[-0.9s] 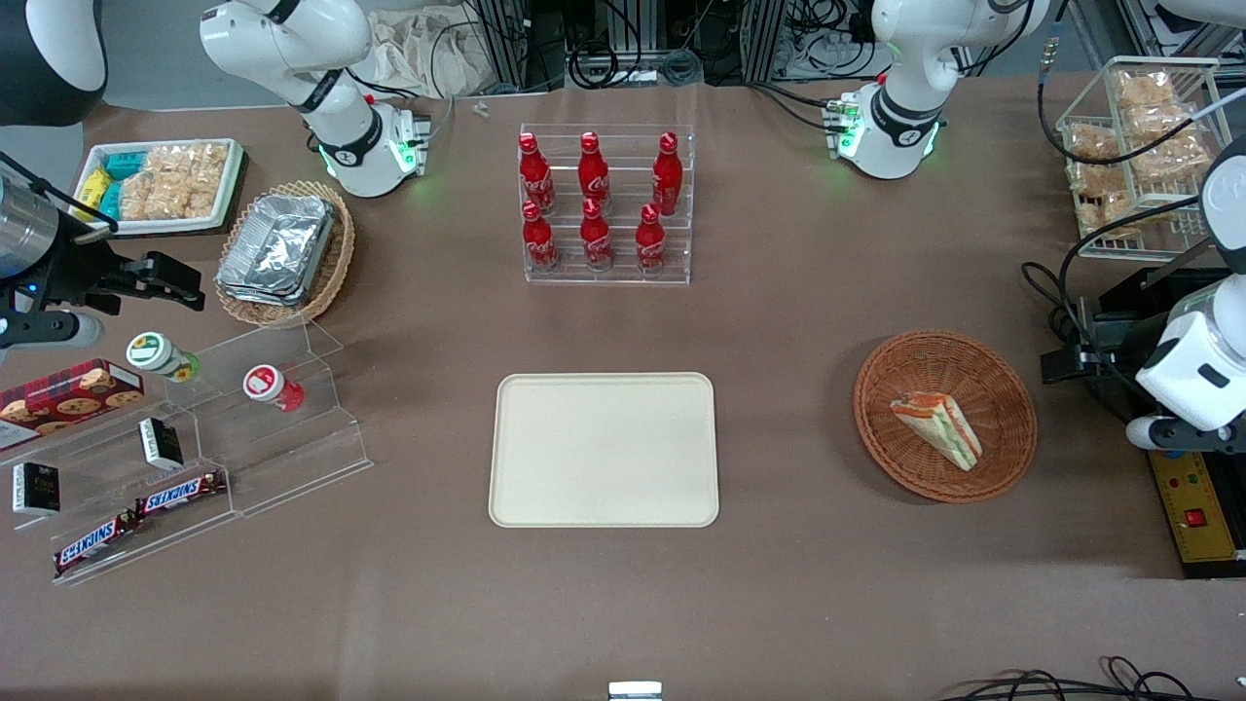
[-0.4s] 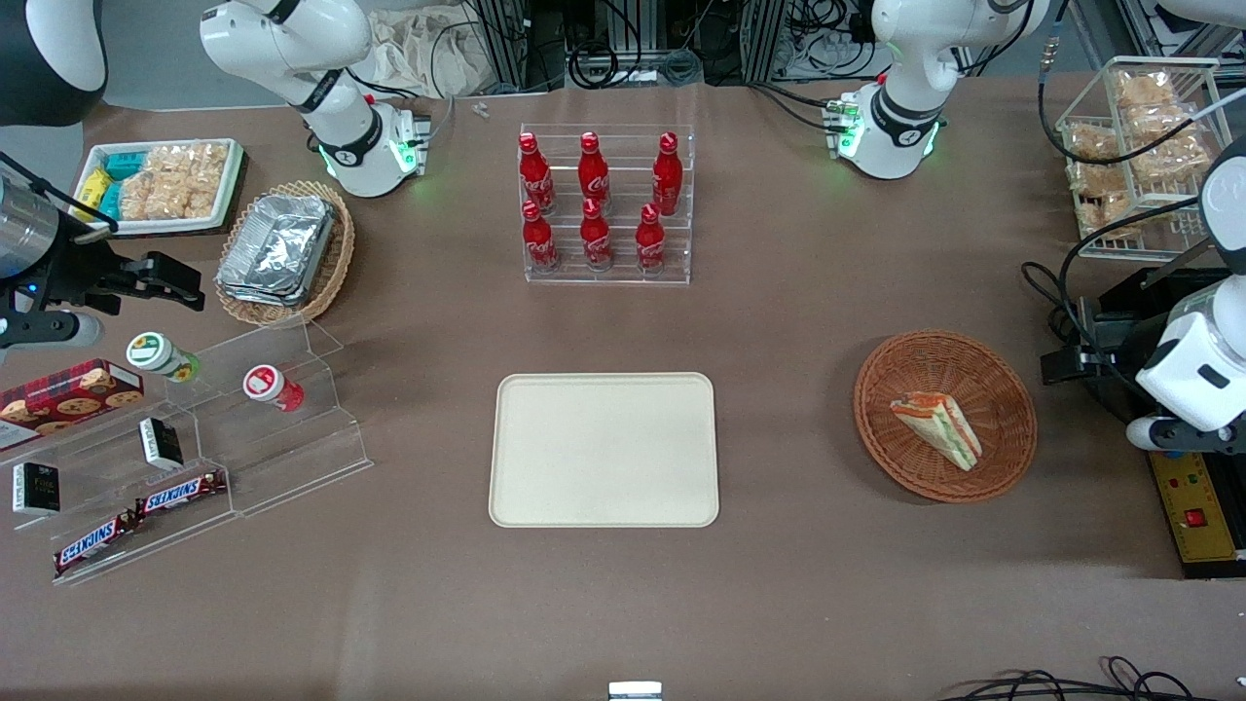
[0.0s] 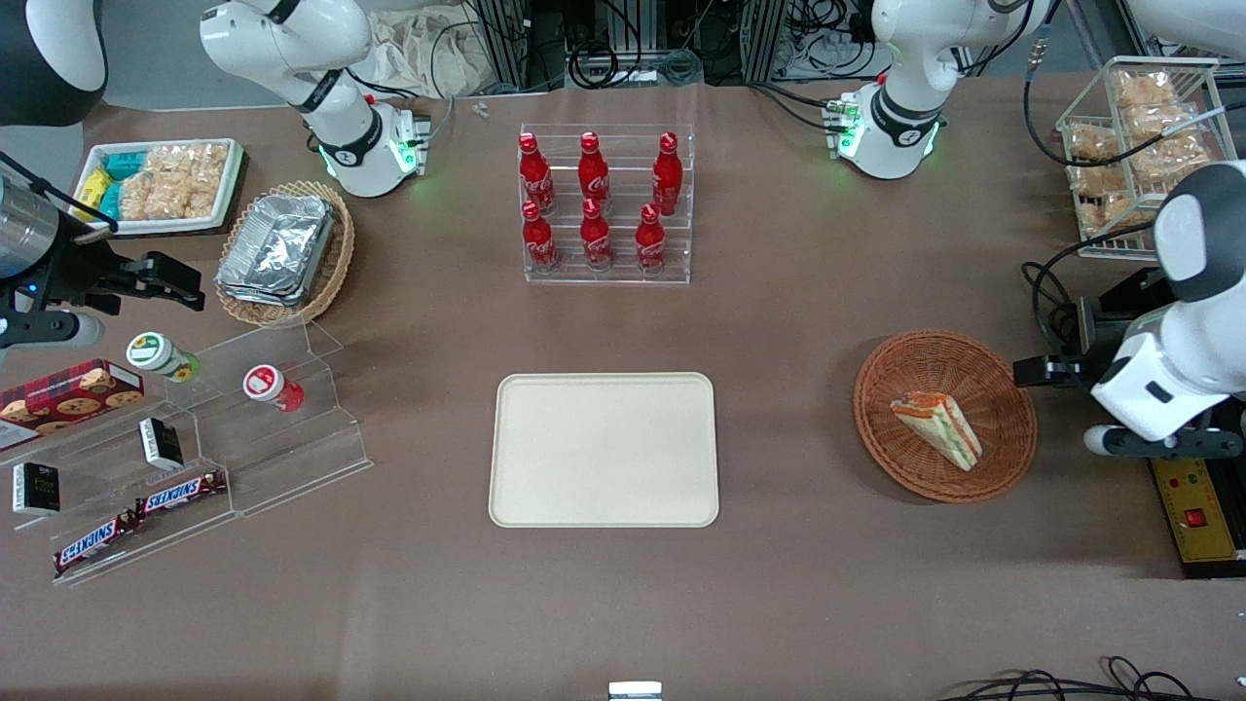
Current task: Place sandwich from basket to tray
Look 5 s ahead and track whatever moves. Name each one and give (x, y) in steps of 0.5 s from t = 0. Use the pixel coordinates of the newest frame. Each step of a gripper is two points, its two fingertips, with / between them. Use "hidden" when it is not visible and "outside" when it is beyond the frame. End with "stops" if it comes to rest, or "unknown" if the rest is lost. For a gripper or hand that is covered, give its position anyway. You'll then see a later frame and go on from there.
triangular sandwich: (938, 426) (938, 426) (938, 426) (938, 426) (938, 426) (941, 418) (975, 378) (918, 378) (886, 378) hidden hidden
gripper: (1020, 388)/(1091, 388) (988, 407)/(1049, 391) (960, 434)/(1003, 400) (943, 433)/(981, 397) (937, 442)/(969, 406) (942, 425)/(956, 409) (988, 377)/(997, 370) (972, 368)/(981, 364) (820, 371)/(830, 371) (725, 407)/(734, 409) (691, 429)/(699, 431)

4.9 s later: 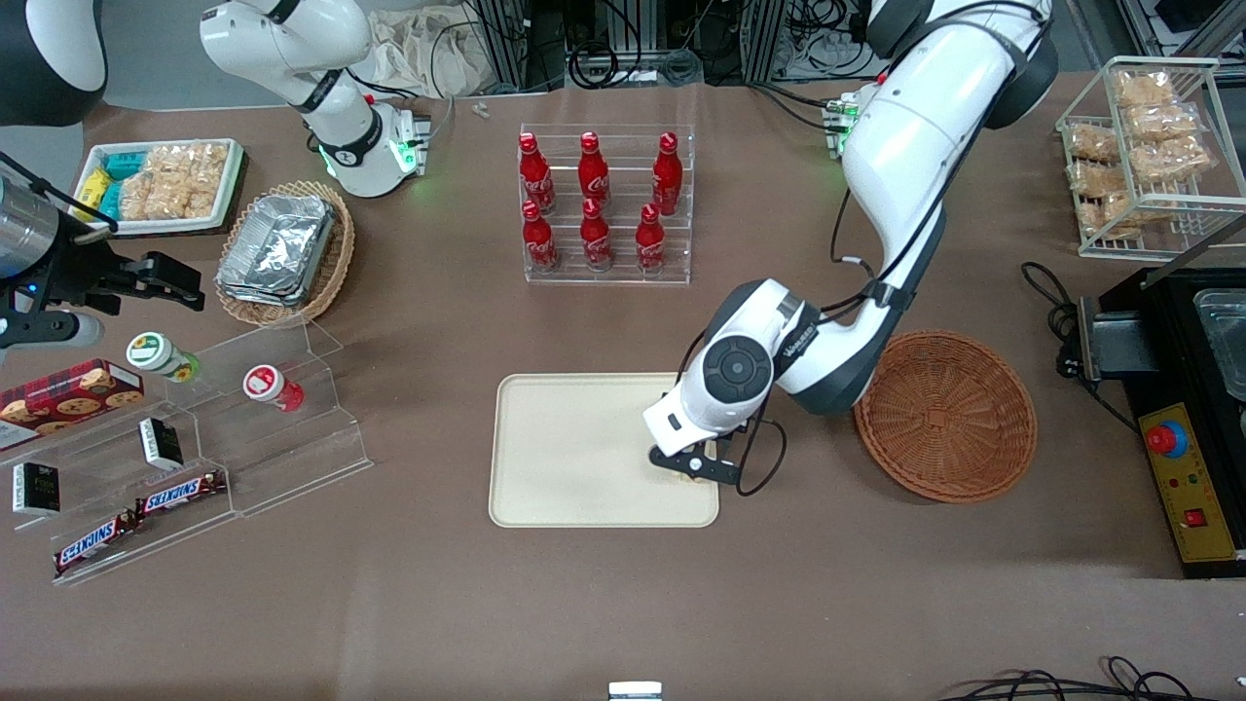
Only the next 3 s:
gripper: (691, 427)/(700, 429) (683, 432)/(693, 433) (672, 426)/(715, 429) (723, 393)/(789, 392) (861, 374)/(937, 376) (981, 365)/(1066, 364) (1001, 366)/(1087, 362)

